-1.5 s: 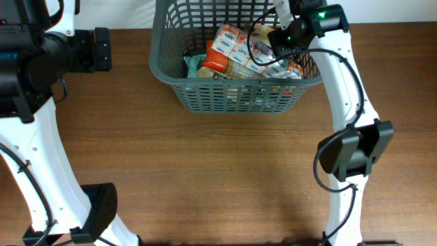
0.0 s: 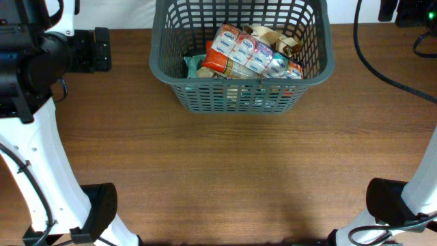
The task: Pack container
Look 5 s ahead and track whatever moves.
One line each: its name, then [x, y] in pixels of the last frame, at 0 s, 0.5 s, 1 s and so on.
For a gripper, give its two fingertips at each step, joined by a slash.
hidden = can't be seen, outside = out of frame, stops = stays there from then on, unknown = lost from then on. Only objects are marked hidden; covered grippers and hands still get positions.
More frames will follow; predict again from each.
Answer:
robot's left gripper: [52, 40]/[105, 42] [52, 40]/[105, 42] [52, 40]/[105, 42] [52, 40]/[105, 42] [52, 40]/[105, 42] [52, 40]/[105, 42] [76, 69]/[127, 75] [80, 107]/[130, 109] [107, 139]/[147, 139] [99, 147]/[139, 143] [106, 154]/[144, 152]
robot's right gripper: outside [372, 50]/[427, 45] [325, 147]/[368, 139] [305, 155]/[340, 147] [300, 158]/[333, 150] stops

